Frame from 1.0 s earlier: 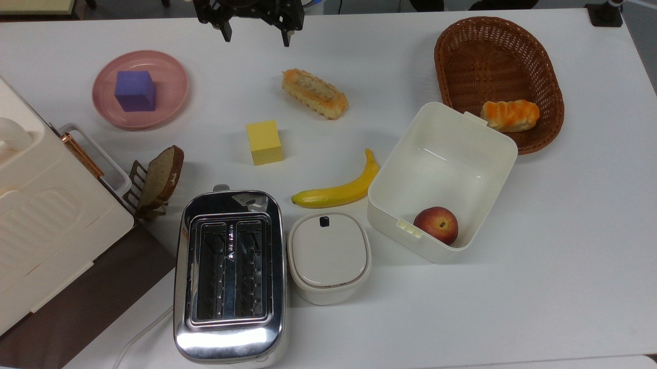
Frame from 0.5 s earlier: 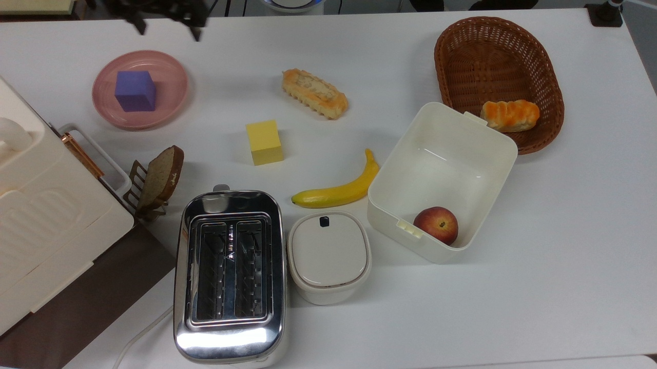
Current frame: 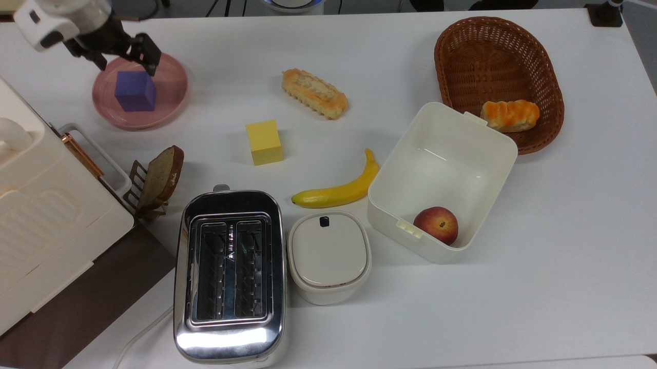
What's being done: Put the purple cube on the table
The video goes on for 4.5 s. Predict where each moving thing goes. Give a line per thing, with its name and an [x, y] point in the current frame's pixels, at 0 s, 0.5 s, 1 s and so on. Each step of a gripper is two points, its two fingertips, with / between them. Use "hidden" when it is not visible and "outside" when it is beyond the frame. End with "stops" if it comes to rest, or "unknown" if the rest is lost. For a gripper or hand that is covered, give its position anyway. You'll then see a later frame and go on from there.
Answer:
purple cube: [135, 91] [136, 92] [138, 92] [139, 90] [139, 90] [139, 90] [156, 83] [227, 92] [246, 117] [250, 123]
gripper: [106, 66]/[152, 71] [118, 88]/[161, 89] [118, 95]/[161, 92] [110, 89]/[154, 87] [102, 76]/[147, 71] [115, 90]/[157, 84] [140, 84]/[167, 79] [212, 97]/[239, 92] [235, 121]/[269, 120] [244, 108]/[291, 109]

